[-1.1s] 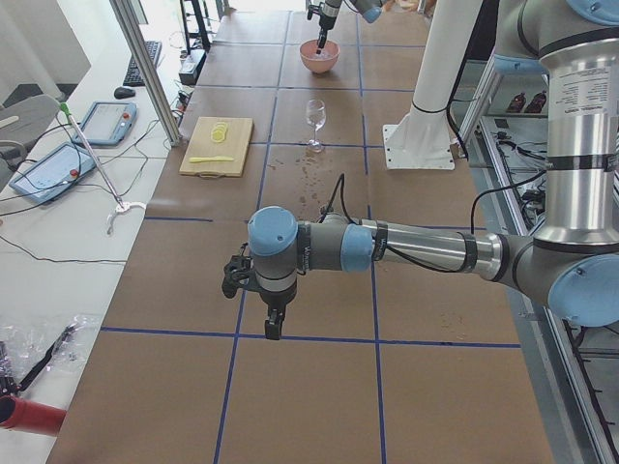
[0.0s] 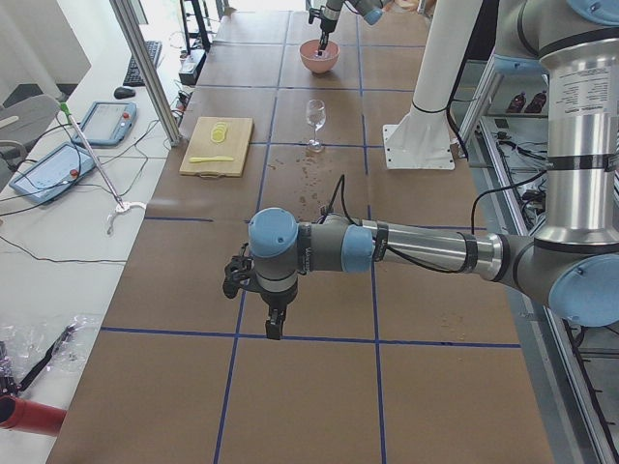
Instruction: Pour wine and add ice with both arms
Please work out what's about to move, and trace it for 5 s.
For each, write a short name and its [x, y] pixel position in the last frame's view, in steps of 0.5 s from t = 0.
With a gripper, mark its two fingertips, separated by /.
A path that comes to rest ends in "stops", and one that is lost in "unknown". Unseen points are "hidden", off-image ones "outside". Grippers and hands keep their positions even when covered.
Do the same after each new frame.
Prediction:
clear ice cube: [319, 53] [311, 50] [307, 52] [309, 65] [312, 79] [314, 93] [315, 105] [315, 111] [315, 118] stops
robot's right gripper: [319, 58]/[319, 55] [314, 50]/[314, 48] [302, 53]/[302, 51] [303, 64]/[303, 62] [312, 85]/[312, 82] [313, 103]/[314, 100] [316, 105]/[316, 101] [318, 106]/[319, 102] [319, 106]/[320, 93] [303, 85]/[303, 71] [290, 51]/[286, 39]

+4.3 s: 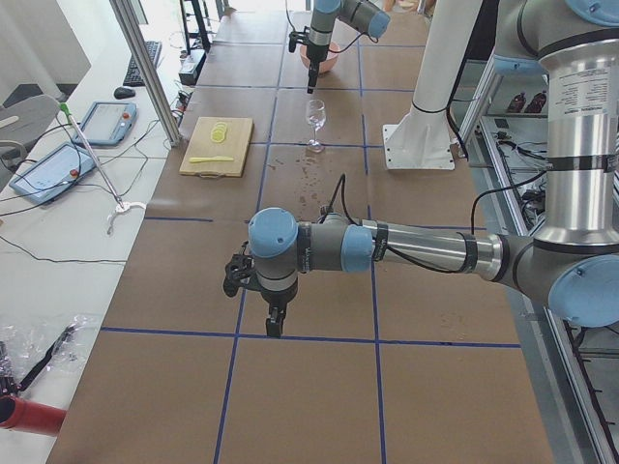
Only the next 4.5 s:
robot's right gripper: [309, 94]/[310, 80] [292, 61]/[289, 49] [293, 29]/[286, 18] [311, 11]/[304, 1] [324, 5]/outside [318, 5]/outside [316, 9]/[314, 1] stops

